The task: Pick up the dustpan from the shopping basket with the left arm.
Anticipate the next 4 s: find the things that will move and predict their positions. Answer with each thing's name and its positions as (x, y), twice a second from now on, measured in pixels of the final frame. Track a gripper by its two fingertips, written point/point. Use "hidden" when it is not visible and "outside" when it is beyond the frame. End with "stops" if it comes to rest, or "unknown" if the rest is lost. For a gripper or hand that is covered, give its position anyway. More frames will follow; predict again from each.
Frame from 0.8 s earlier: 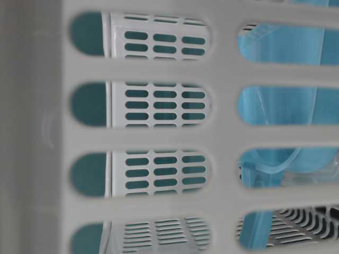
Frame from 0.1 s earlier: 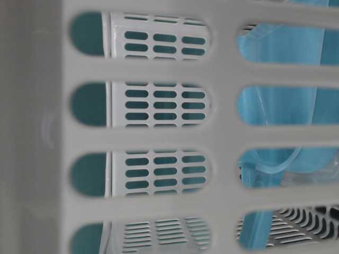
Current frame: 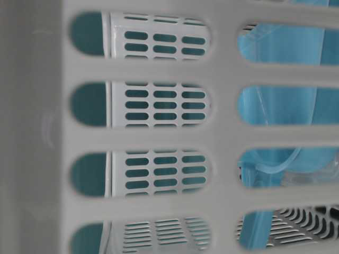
blue plastic dustpan: (290, 99) (290, 99) (290, 99) (288, 98) (284, 95) hidden hidden hidden hidden
black robot gripper: outside outside (216, 181)/(232, 197) (271, 195)/(291, 208) (265, 196)/(276, 206) outside outside outside outside

